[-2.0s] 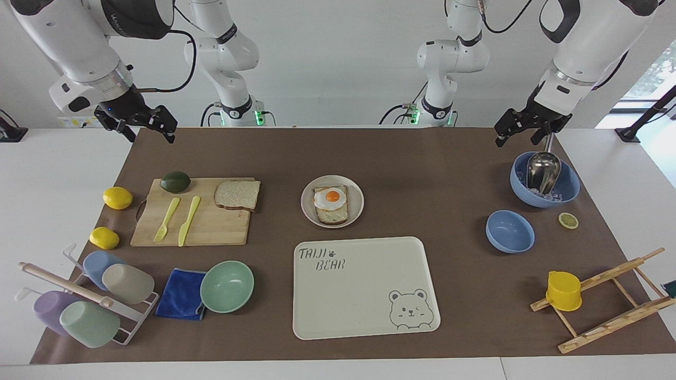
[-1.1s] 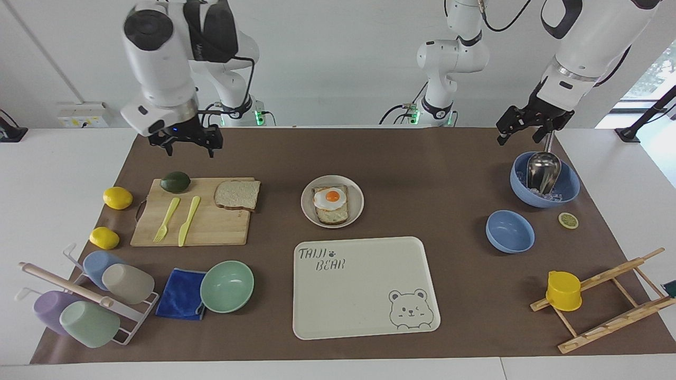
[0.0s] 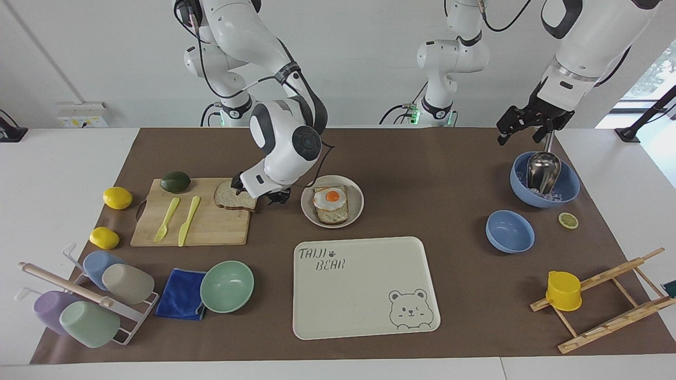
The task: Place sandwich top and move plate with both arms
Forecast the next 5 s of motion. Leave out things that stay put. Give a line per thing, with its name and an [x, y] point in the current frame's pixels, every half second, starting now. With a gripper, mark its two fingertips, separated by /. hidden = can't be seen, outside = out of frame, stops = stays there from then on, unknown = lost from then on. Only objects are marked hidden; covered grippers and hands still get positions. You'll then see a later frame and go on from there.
plain bread slice: [237, 194] [237, 194] [237, 194] [237, 194] [237, 194] [237, 194] [236, 194] [253, 194] [298, 187] [317, 187] [323, 191]
robot's right gripper: [241, 195]/[269, 206] [243, 196]/[269, 209] [243, 195]/[265, 204] [243, 195]/[265, 203] [244, 194]/[263, 202] [246, 194]/[260, 200] [250, 194]/[255, 196] [275, 186]/[278, 187] [319, 176]/[321, 176] [327, 178]/[330, 178] [334, 184]/[336, 185]

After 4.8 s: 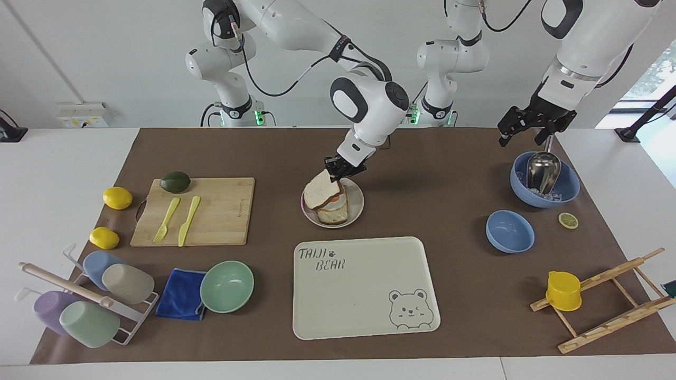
robot's left gripper: [505, 143]/[538, 141] [505, 143]/[538, 141] [505, 143]/[538, 141] [505, 143]/[538, 141] [499, 146]/[531, 144] [462, 160]/[489, 162] [385, 178]/[411, 180] [360, 197]/[385, 197] [355, 196]/[378, 197] [358, 198]/[370, 199] [360, 198]/[361, 198]
robot's right gripper: [332, 180]/[334, 180] [335, 186]/[337, 186] [336, 187]/[339, 188] [332, 187]/[345, 188] [307, 187]/[334, 189] [211, 157]/[248, 161] [176, 139]/[213, 140] [157, 140]/[194, 139] [143, 145]/[181, 144] [136, 144]/[173, 144] [136, 144]/[173, 144]

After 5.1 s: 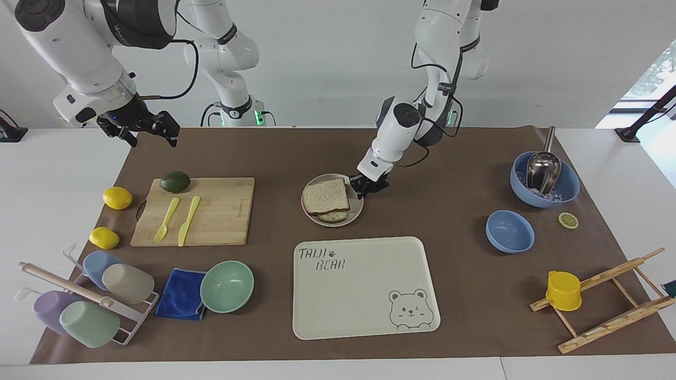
plain bread slice: [325, 196] [335, 202] [358, 230] [368, 260] [364, 287] [359, 285] stops
round white plate: [332, 199] [343, 203] [364, 230] [375, 258] [369, 286] [364, 284] stops
bread slice with fried egg: [330, 204] [340, 210] [363, 237] [373, 267] [368, 293] [363, 292] stops
robot's left gripper: [360, 198]/[361, 198] [373, 196]/[374, 196] [405, 217]/[406, 217] [403, 257]/[404, 257] [391, 267]/[392, 267] [392, 268]/[402, 263] [440, 245]/[461, 234] [499, 193]/[526, 186] [508, 142]/[541, 140] [500, 148]/[535, 146] [505, 144]/[540, 141]

